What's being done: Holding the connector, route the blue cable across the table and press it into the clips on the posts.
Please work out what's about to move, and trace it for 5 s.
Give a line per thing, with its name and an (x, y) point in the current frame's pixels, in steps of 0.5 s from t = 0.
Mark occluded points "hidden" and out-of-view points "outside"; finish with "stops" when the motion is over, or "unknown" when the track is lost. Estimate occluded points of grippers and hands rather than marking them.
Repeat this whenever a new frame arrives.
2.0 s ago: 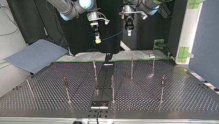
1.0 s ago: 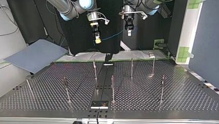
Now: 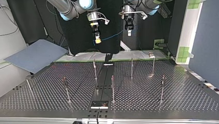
blue cable with connector: (125, 30) (125, 30) (125, 30) (125, 30) (125, 30) (124, 30) (124, 29) (124, 28) (124, 28) (126, 34) (132, 42)
robot's left gripper: (129, 35) (129, 35) (129, 35) (129, 35) (129, 35) (128, 34) (128, 34) (128, 34) (128, 34) (131, 39) (137, 47)
robot's right gripper: (99, 41) (99, 41) (99, 41) (99, 41) (99, 41) (99, 40) (100, 38) (100, 38) (100, 39) (99, 46) (102, 54)

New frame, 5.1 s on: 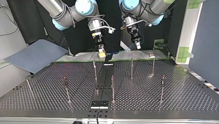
blue cable with connector: (133, 44) (141, 47) (147, 52) (152, 56) (157, 62) (160, 69) (162, 75) (164, 77) (164, 79) (162, 80) (162, 79)
robot's left gripper: (139, 48) (148, 50) (152, 51) (160, 56) (167, 66) (173, 73) (176, 79) (182, 85) (175, 89) (174, 88) (174, 84)
robot's right gripper: (103, 55) (109, 55) (115, 58) (122, 60) (125, 64) (128, 70) (130, 79) (131, 86) (131, 84) (129, 84) (126, 83)

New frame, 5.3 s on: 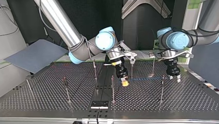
blue cable with connector: (162, 77) (161, 77) (161, 77) (161, 77) (160, 76) (160, 77) (160, 77) (159, 75) (157, 70) (155, 64) (152, 62)
robot's left gripper: (176, 80) (172, 73) (170, 72) (164, 70) (159, 72) (155, 79) (153, 84) (155, 81) (153, 74) (150, 65) (145, 62)
robot's right gripper: (126, 81) (125, 81) (125, 81) (125, 81) (124, 81) (124, 81) (124, 81) (124, 80) (123, 77) (121, 71) (119, 63)

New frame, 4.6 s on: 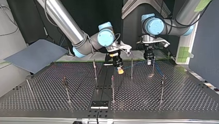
blue cable with connector: (154, 63) (152, 62) (150, 62) (149, 63) (148, 64) (148, 65) (148, 66) (147, 67) (146, 68) (144, 69) (142, 70)
robot's left gripper: (149, 64) (144, 62) (141, 61) (140, 62) (139, 66) (142, 73) (142, 71) (141, 66) (138, 61) (135, 56) (129, 58)
robot's right gripper: (121, 70) (119, 61) (118, 60) (115, 60) (111, 64) (108, 66) (107, 66) (107, 66) (107, 66) (107, 66) (105, 67)

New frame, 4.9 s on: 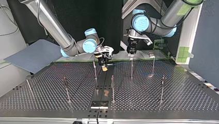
blue cable with connector: (143, 70) (141, 70) (141, 70) (141, 71) (141, 71) (142, 70) (142, 68) (142, 64) (141, 62) (139, 63) (137, 66)
robot's left gripper: (130, 58) (122, 59) (122, 61) (122, 67) (123, 67) (124, 66) (125, 66) (126, 68) (126, 70) (127, 75) (126, 77)
robot's right gripper: (105, 67) (106, 67) (106, 68) (106, 67) (107, 67) (107, 68) (108, 69) (104, 68) (98, 71) (92, 75) (88, 77)

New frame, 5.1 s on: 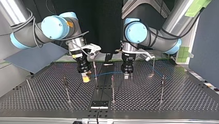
blue cable with connector: (136, 66) (134, 73) (133, 77) (133, 77) (133, 72) (132, 66) (130, 63) (129, 62) stops
robot's left gripper: (126, 78) (126, 84) (126, 89) (127, 87) (124, 79) (120, 74) (111, 71) (102, 72) (100, 79) (98, 86) (97, 88)
robot's right gripper: (88, 77) (85, 81) (80, 84) (79, 84) (79, 84) (78, 84) (76, 85) stops

